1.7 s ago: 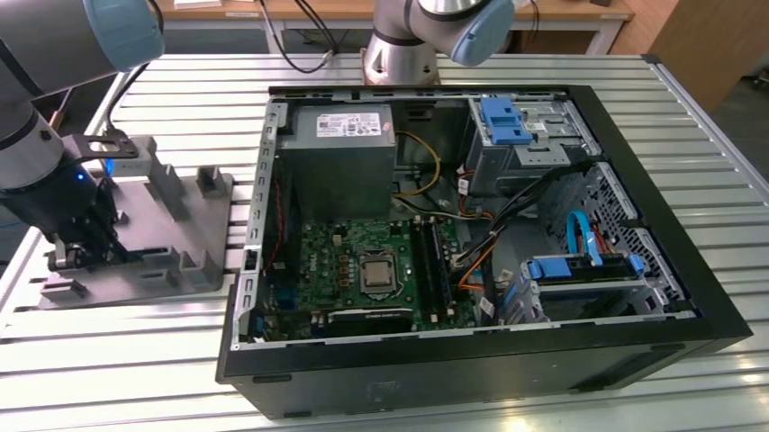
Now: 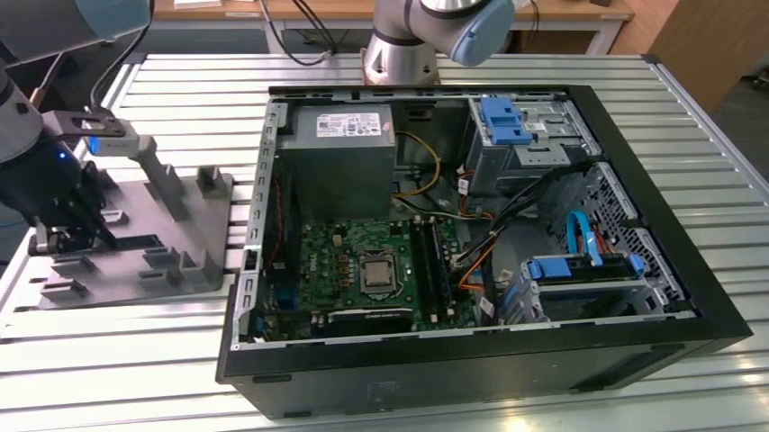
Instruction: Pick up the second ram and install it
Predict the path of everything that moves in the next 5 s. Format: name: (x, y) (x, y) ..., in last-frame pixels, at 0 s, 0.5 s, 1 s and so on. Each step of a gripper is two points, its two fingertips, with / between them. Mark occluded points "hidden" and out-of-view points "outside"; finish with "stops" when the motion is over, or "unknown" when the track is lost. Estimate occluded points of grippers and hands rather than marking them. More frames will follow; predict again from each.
blue RAM stick: (100, 246) (98, 243) (96, 239) (94, 236) (91, 232) (88, 228) (85, 225) (82, 221) (79, 217) (76, 213) (73, 209)
gripper: (113, 253)/(113, 255) (111, 249)/(110, 252) (108, 246)/(107, 249) (105, 243)/(105, 245) (102, 239)/(102, 242) (98, 235)/(98, 238) (95, 231)/(94, 234) (91, 228)/(91, 231) (89, 225)/(88, 228) (86, 222)/(85, 224) (82, 218)/(81, 221)

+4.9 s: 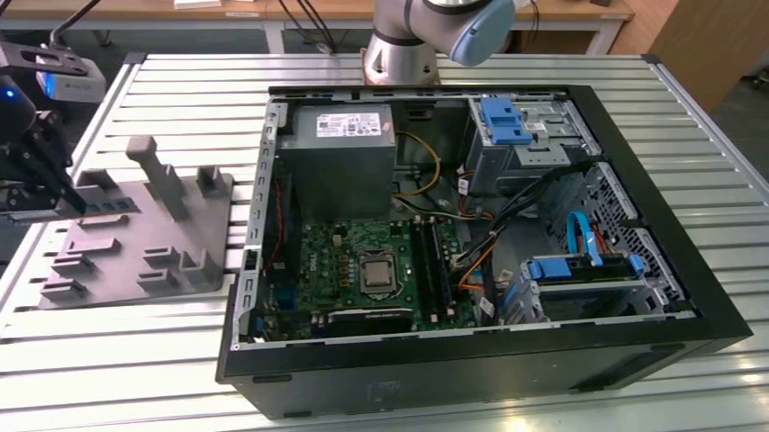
blue RAM stick: (73, 210) (70, 206) (66, 202) (63, 199) (59, 196) (56, 193) (52, 189) (49, 186) (44, 181) (38, 174) (32, 168)
gripper: (83, 219)/(82, 222) (79, 215)/(78, 218) (76, 212)/(75, 214) (73, 208)/(72, 211) (69, 205)/(68, 207) (66, 201)/(65, 204) (63, 198)/(62, 201) (60, 195)/(58, 198) (55, 190)/(54, 193) (50, 185)/(49, 188) (43, 178)/(42, 181)

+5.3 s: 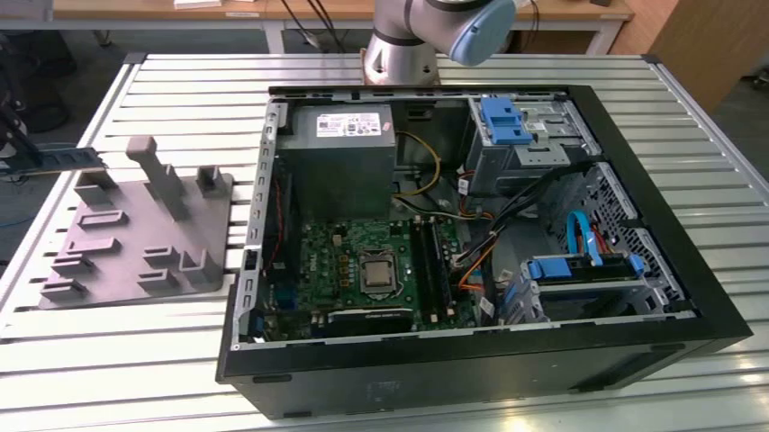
blue RAM stick: (28, 163) (20, 154) (13, 147) (7, 142) (12, 142) (28, 142) (53, 142) (76, 142) (100, 142) (124, 141) (147, 140)
gripper: (39, 174)/(38, 177) (31, 166)/(30, 169) (23, 158)/(22, 161) (20, 154)/(18, 157) (20, 154)/(19, 157) (38, 153)/(37, 156) (64, 153)/(62, 156) (89, 152)/(88, 155) (112, 152)/(111, 155) (135, 151)/(135, 154) (159, 151)/(158, 153)

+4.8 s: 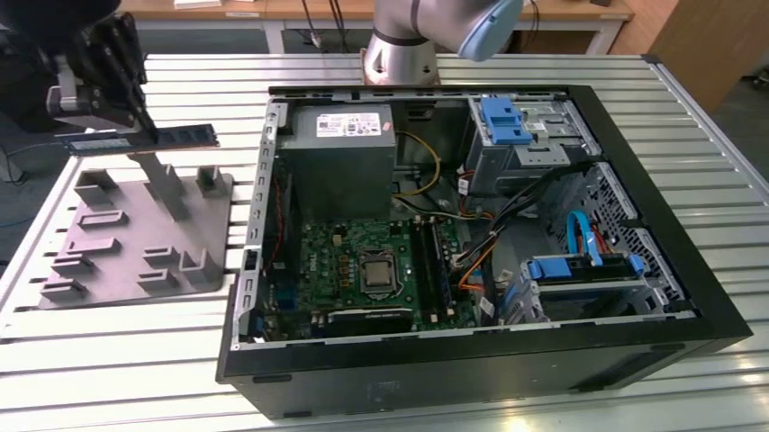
blue RAM stick: (138, 140) (161, 140) (183, 140) (204, 140) (225, 140) (244, 140) (263, 140) (281, 140) (299, 140) (315, 140) (328, 141)
gripper: (149, 151)/(149, 154) (171, 150)/(171, 153) (192, 150)/(192, 153) (213, 149)/(213, 152) (233, 149)/(233, 152) (253, 149)/(253, 152) (271, 148)/(271, 151) (289, 148)/(289, 151) (306, 148)/(306, 151) (322, 148)/(322, 151) (336, 148)/(336, 151)

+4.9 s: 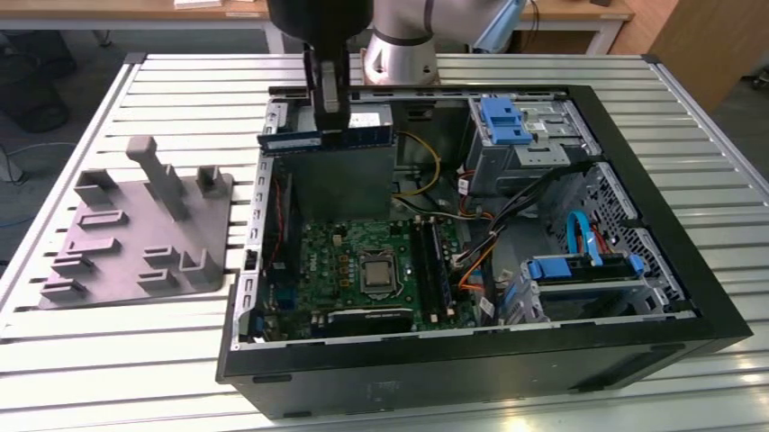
blue RAM stick: (326, 140) (337, 142) (347, 144) (357, 148) (366, 152) (375, 156) (376, 167) (384, 175) (392, 184) (397, 195) (409, 204)
gripper: (333, 148)/(333, 151) (345, 149)/(345, 151) (356, 149)/(356, 152) (364, 151)/(365, 153) (378, 152)/(379, 155) (381, 162)/(381, 165) (382, 173)/(383, 176) (391, 181)/(391, 184) (399, 189)/(400, 192) (404, 200)/(404, 203) (415, 209)/(415, 212)

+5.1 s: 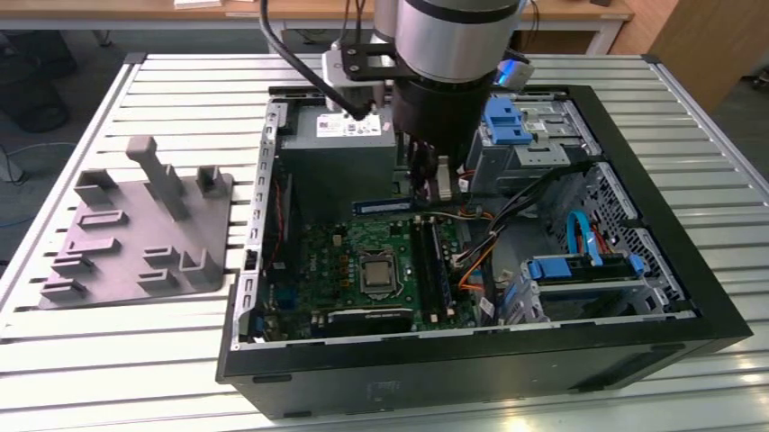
blue RAM stick: (412, 205) (418, 211) (422, 215) stops

